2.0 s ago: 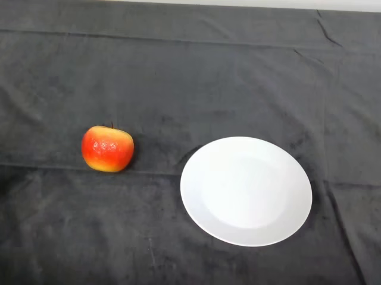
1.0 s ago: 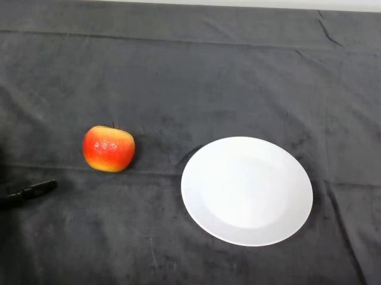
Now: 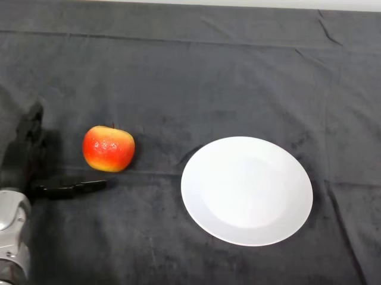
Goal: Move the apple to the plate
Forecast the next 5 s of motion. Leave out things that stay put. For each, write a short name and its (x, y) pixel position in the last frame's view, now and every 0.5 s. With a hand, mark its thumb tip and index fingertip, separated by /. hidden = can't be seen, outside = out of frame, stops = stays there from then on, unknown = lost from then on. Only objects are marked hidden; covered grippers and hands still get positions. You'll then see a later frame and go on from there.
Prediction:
red and yellow apple: (108, 148) (108, 148) (109, 148) (123, 153) (123, 153) (130, 150) (145, 122) (179, 123) (221, 132) (238, 156) (242, 167)
black robot hand: (106, 184)/(38, 104) (123, 185)/(60, 100) (142, 186)/(86, 97) (148, 172)/(132, 116) (148, 170)/(136, 120) (154, 169)/(143, 119) (168, 146)/(160, 91) (200, 150)/(198, 93) (237, 163)/(246, 104) (250, 188)/(268, 131) (253, 201)/(274, 144)

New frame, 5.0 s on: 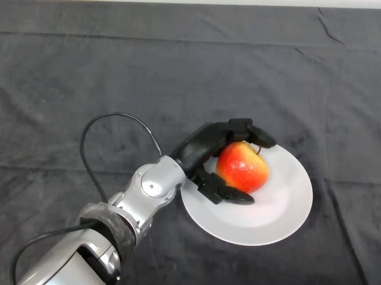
red and yellow apple: (242, 167) (243, 166) (236, 164) (239, 152) (243, 149) (250, 156) (243, 149) (249, 157) (244, 150) (249, 155) (245, 151)
black robot hand: (253, 201)/(274, 144) (250, 214)/(264, 106) (241, 216)/(256, 103) (220, 193)/(222, 80) (194, 174)/(185, 58) (155, 166)/(131, 46) (115, 150)/(60, 34) (56, 150)/(0, 50) (15, 160)/(0, 83) outside outside

